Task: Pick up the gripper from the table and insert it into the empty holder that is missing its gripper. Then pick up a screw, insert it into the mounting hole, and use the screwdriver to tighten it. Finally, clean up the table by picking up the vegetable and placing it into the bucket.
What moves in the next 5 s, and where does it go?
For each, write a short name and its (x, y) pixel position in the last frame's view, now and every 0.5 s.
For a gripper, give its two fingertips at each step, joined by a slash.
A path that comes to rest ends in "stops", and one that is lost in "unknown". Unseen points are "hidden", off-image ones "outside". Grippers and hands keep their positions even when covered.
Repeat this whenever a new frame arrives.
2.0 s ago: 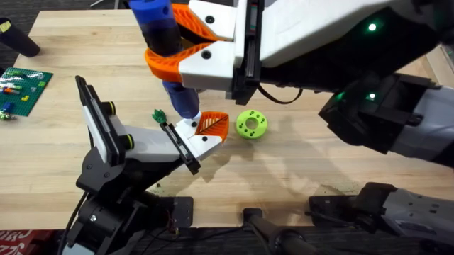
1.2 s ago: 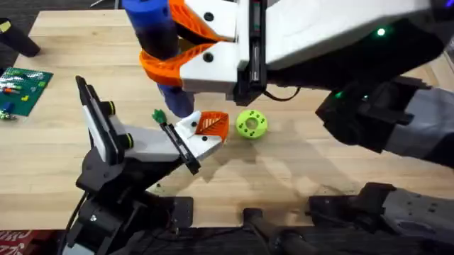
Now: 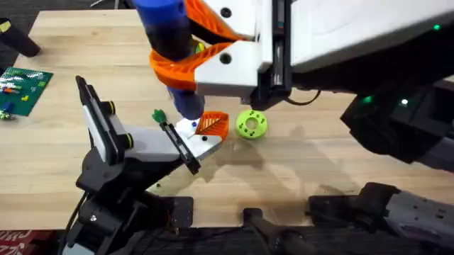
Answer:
blue and black electric screwdriver: (172, 44) (171, 48) (170, 49) (170, 50) (169, 53) (167, 56) (168, 58) (168, 58) (168, 58) (165, 61) (164, 63)
right gripper: (151, 53)/(157, 11) (150, 59)/(156, 21) (150, 59)/(155, 21) (150, 59)/(155, 21) (148, 64)/(153, 25) (146, 65)/(152, 28) (148, 68)/(152, 30) (148, 67)/(152, 30) (148, 67)/(153, 30) (145, 70)/(150, 34) (144, 71)/(149, 35)

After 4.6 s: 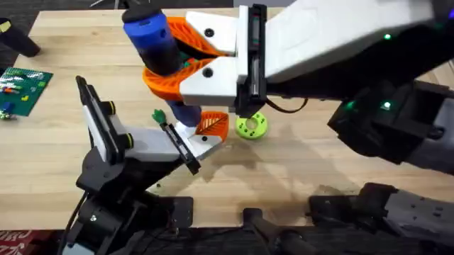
blue and black electric screwdriver: (165, 62) (164, 63) (164, 63) (163, 61) (163, 56) (174, 52) (172, 54) (171, 52) (170, 53) (169, 57) (169, 57)
right gripper: (144, 71)/(149, 35) (144, 71)/(149, 35) (143, 71)/(148, 35) (142, 70)/(148, 32) (143, 66)/(149, 26) (154, 61)/(159, 24) (152, 62)/(157, 26) (151, 60)/(157, 24) (150, 61)/(156, 25) (150, 64)/(154, 30) (149, 64)/(154, 30)

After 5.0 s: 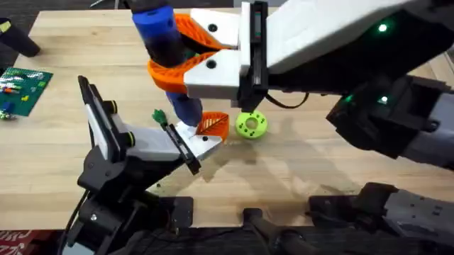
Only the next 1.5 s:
blue and black electric screwdriver: (169, 57) (169, 52) (170, 47) (170, 43)
right gripper: (149, 64)/(154, 30) (150, 59)/(155, 24) (151, 54)/(156, 18) (152, 50)/(157, 12)

